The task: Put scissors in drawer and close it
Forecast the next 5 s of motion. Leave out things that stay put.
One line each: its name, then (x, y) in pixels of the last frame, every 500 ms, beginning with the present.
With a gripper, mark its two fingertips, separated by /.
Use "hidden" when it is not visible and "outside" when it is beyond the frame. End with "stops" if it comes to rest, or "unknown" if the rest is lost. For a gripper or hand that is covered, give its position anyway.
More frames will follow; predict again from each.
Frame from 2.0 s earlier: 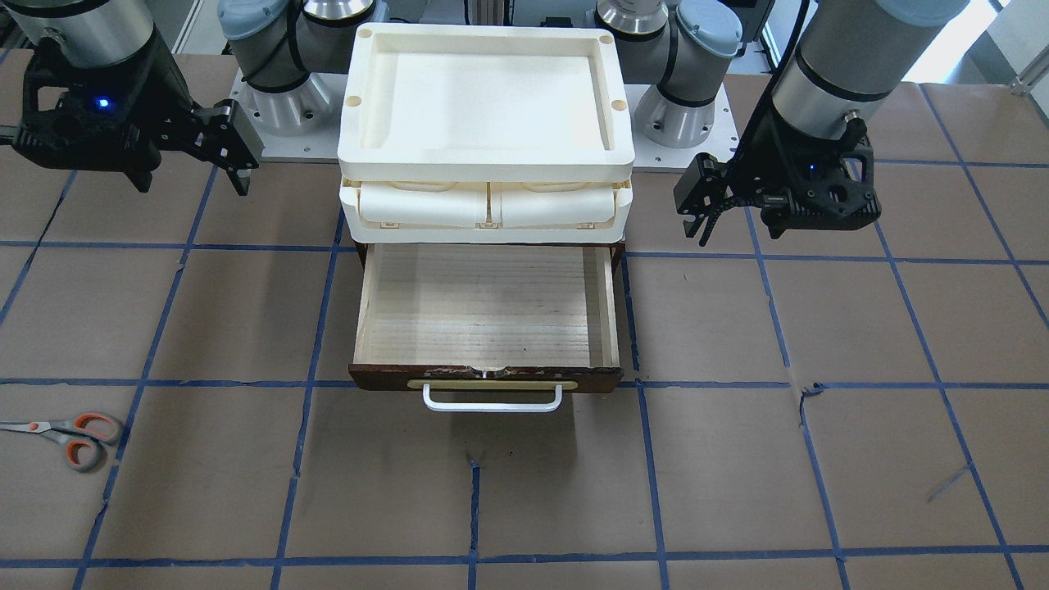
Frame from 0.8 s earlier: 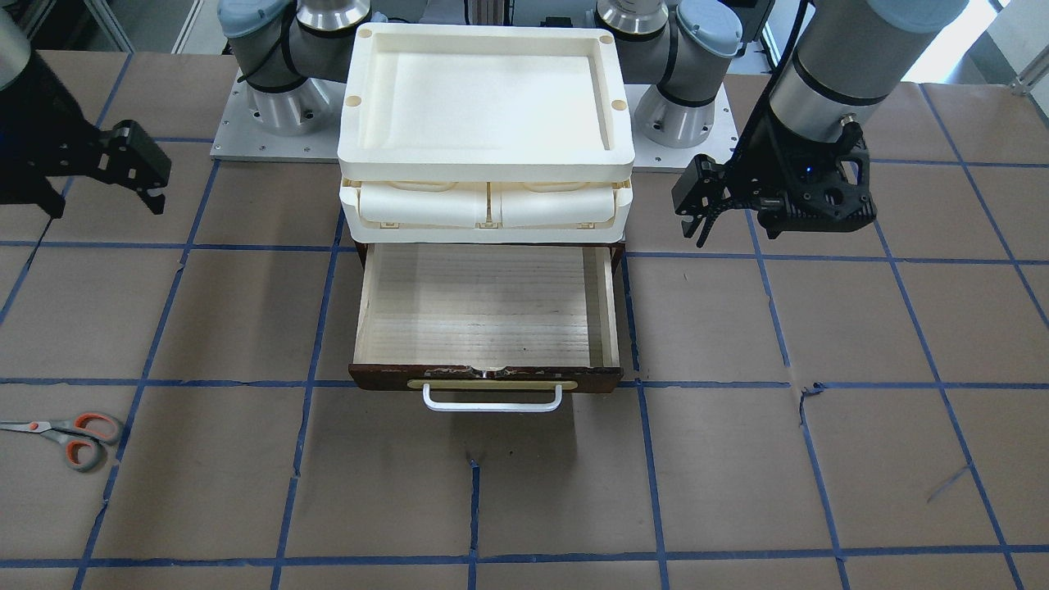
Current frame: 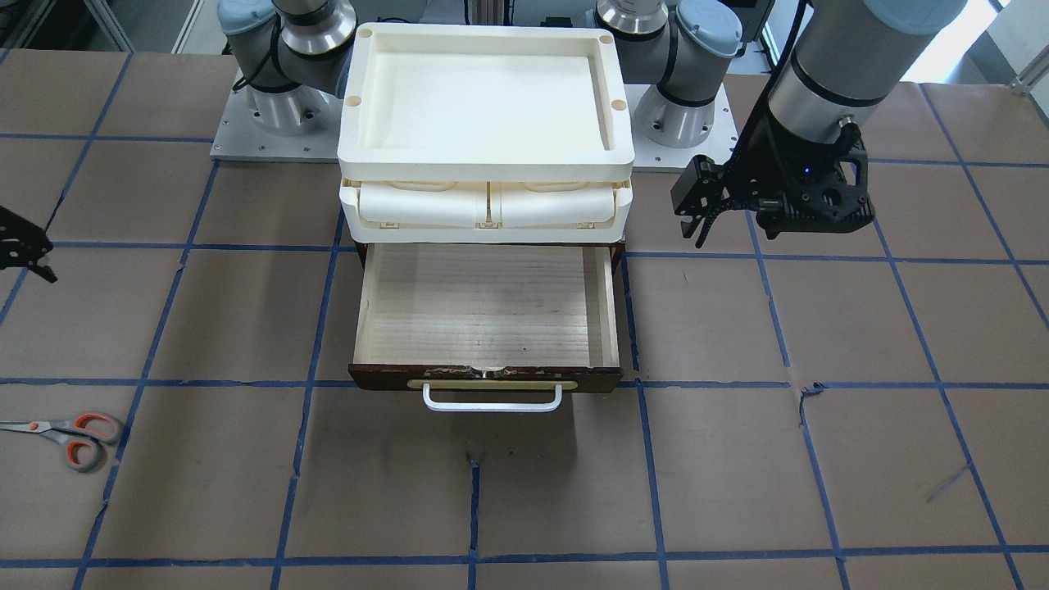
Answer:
orange-handled scissors: (54, 436) (54, 436) (54, 436) (54, 436) (54, 436) (54, 436) (54, 436) (54, 436) (40, 434) (54, 426) (131, 415)
robot's right gripper: (16, 275)/outside (7, 326)/outside (31, 342)/outside (36, 354)/outside (60, 366)/(30, 425) (46, 384)/(17, 441) (61, 374)/(35, 426) (52, 385)/(37, 414) (32, 387)/(17, 412) (31, 384)/(11, 411) (125, 383)/(106, 413)

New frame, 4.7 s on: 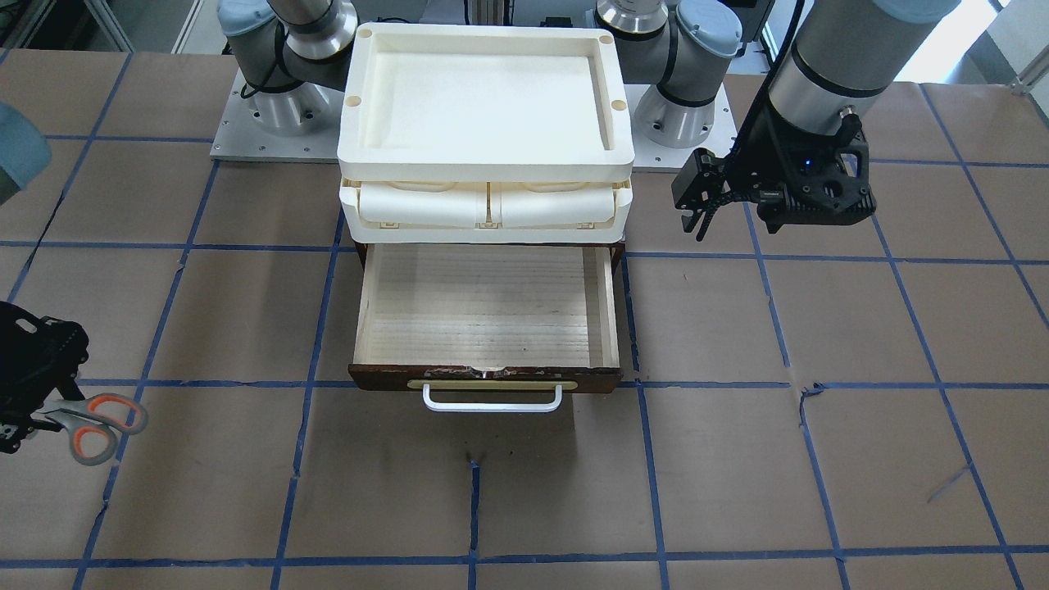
orange-handled scissors: (69, 421) (183, 409) (280, 389) (358, 372) (425, 359) (485, 350) (487, 343) stops
robot's left gripper: (763, 222)/(689, 221) (763, 222)/(689, 221) (763, 221)/(689, 220) (763, 221)/(689, 220) (783, 223)/(710, 224) stops
robot's right gripper: (67, 382)/(48, 410) (180, 376)/(164, 407) (277, 361)/(265, 391) (351, 348)/(344, 377) (404, 332)/(399, 360) (475, 322)/(472, 348) (483, 314)/(481, 339) (480, 305)/(477, 330) (479, 302)/(476, 327) (479, 287)/(476, 312) (486, 273)/(480, 319)

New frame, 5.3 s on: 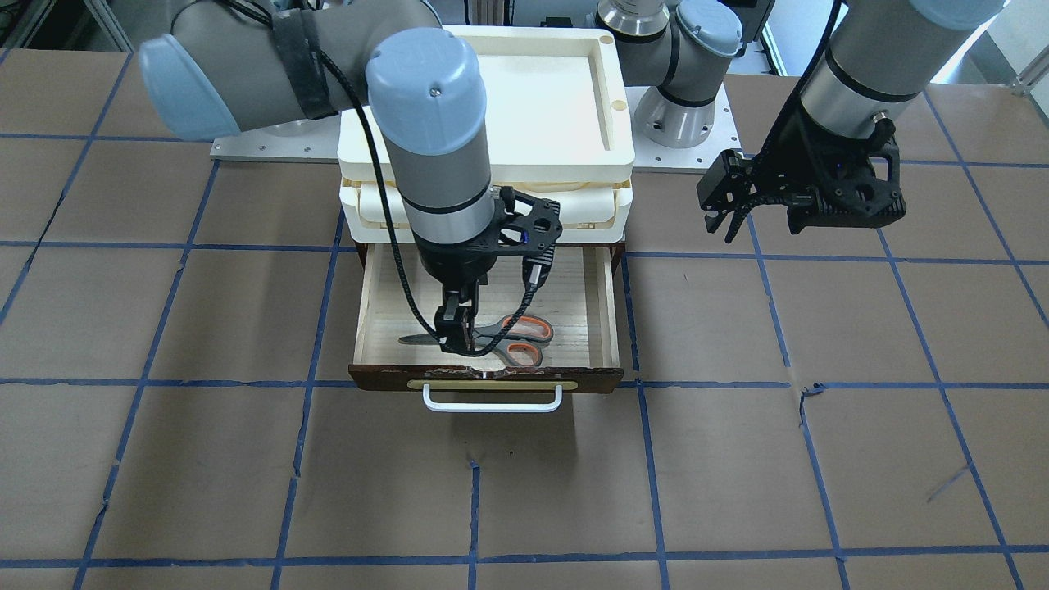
robot's left gripper: (784, 223)/(711, 222) (784, 223)/(711, 222) (781, 223)/(707, 221) (781, 224)/(708, 223) (790, 229)/(717, 229) (780, 228)/(708, 227) (769, 230)/(697, 231) (755, 229)/(683, 229) stops
robot's right gripper: (472, 273)/(460, 332) (339, 243)/(280, 308) (270, 238)/(174, 269) (282, 213)/(185, 219) (302, 197)/(210, 193) (302, 198)/(211, 196) (296, 211)/(205, 209) (290, 213)/(198, 209) (290, 214)/(196, 209) (285, 233)/(192, 221) (285, 234)/(193, 223)

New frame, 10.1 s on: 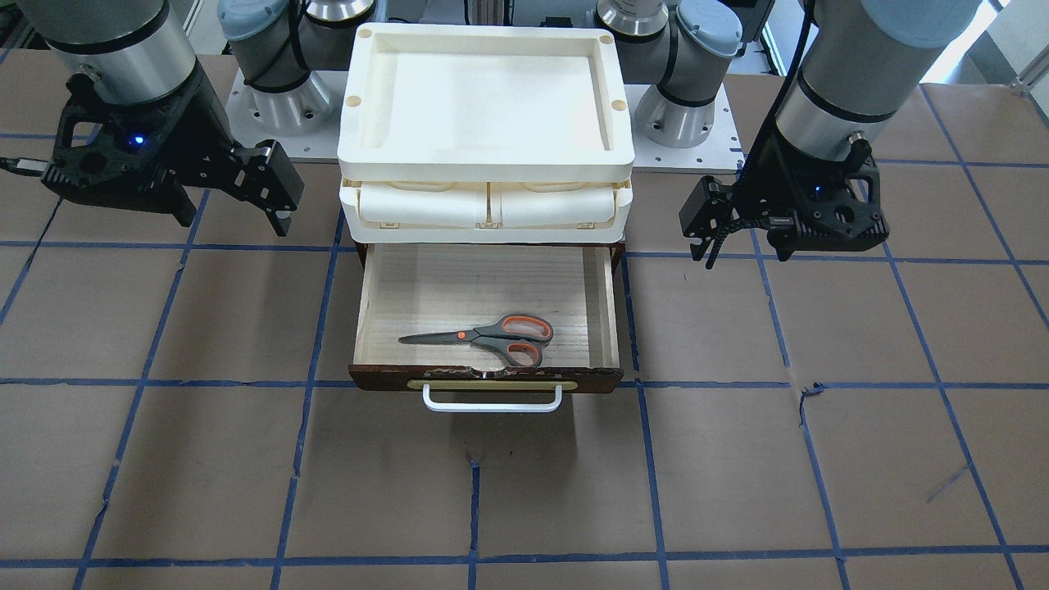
orange-handled scissors: (488, 339) (488, 339) (488, 339) (488, 339) (488, 339) (488, 339) (490, 337) (493, 329) (494, 319) (496, 308) (499, 293)
wooden drawer with white handle: (487, 318) (487, 318) (487, 318) (487, 318) (487, 318) (487, 318) (489, 316) (491, 310) (493, 300) (495, 290) (496, 278)
robot's left gripper: (772, 256)/(696, 256) (731, 336)/(659, 331) (705, 414)/(638, 407) (680, 432)/(615, 424) (637, 411)/(573, 403) (645, 396)/(581, 388) (649, 377)/(585, 370) (648, 361)/(584, 354) (646, 348)/(584, 340) (647, 327)/(585, 319) (644, 313)/(583, 306)

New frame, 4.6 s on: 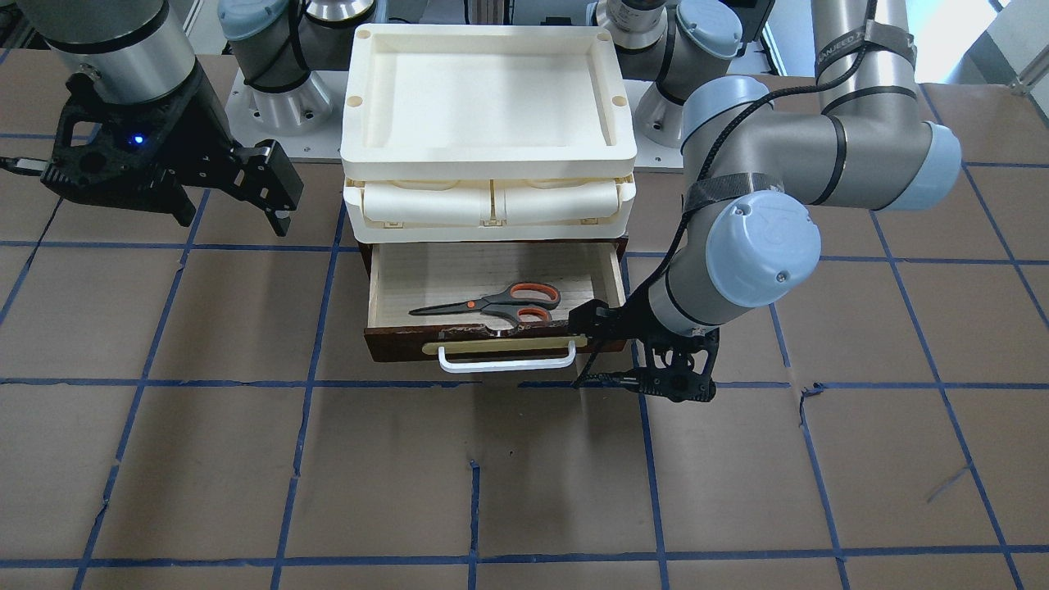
orange-handled scissors: (497, 306) (499, 289) (500, 274) hidden hidden hidden hidden hidden hidden hidden hidden
wooden drawer with white handle: (495, 288) (496, 275) (497, 261) (495, 253) (493, 246) stops
robot's left gripper: (647, 324)/(585, 316) (643, 311)/(582, 304) (641, 294)/(581, 287) (640, 282)/(580, 276) (639, 271)/(580, 265) (638, 258)/(579, 253) (635, 253)/(576, 249) (634, 256)/(575, 251) (647, 295)/(584, 288) (665, 314)/(599, 308) (667, 311)/(601, 305)

